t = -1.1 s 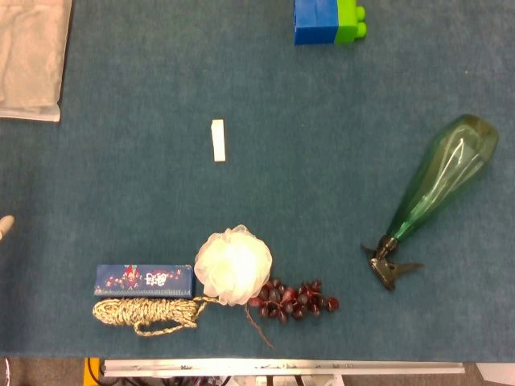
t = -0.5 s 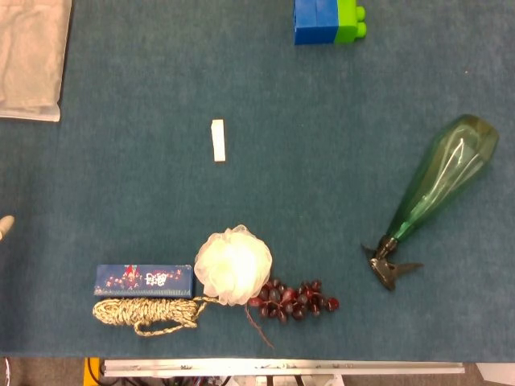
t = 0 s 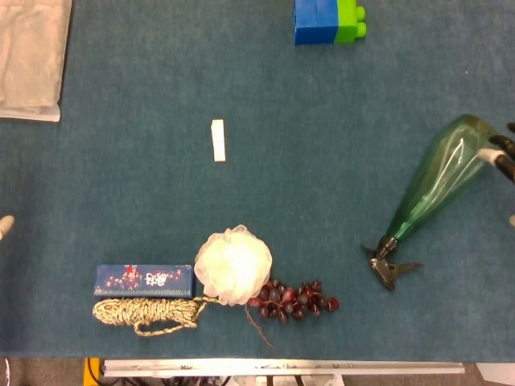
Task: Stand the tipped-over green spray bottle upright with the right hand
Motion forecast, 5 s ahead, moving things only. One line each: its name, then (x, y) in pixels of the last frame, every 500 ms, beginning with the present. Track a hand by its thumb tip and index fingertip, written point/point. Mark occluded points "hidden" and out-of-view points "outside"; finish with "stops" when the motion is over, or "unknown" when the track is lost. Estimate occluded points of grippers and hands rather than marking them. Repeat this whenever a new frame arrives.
green spray bottle: (436, 190) (436, 190) (436, 190) (436, 190) (436, 190) (436, 190) (439, 192) (439, 191) (439, 186) (433, 177) (422, 168)
right robot hand: (511, 220)/(479, 153) (468, 208)/(412, 143) (449, 203)/(387, 154) (444, 205)/(386, 163) (439, 206)/(381, 169) (438, 206)/(380, 170) (435, 205)/(394, 181) (437, 207)/(398, 179) (438, 210)/(400, 171) (429, 204)/(402, 159) (415, 192)/(402, 144)

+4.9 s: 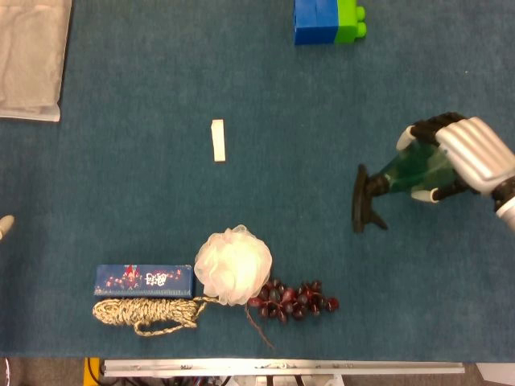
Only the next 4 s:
green spray bottle: (422, 170) (425, 161) (432, 153) (431, 155) (428, 156) (424, 162) stops
right robot hand: (414, 195)/(398, 147) (421, 184)/(416, 132) (429, 174)/(429, 123) (429, 173)/(428, 125) (424, 174)/(423, 126) (421, 181)/(420, 127) (424, 185)/(427, 104) (435, 190)/(443, 96) (472, 191)/(487, 95)

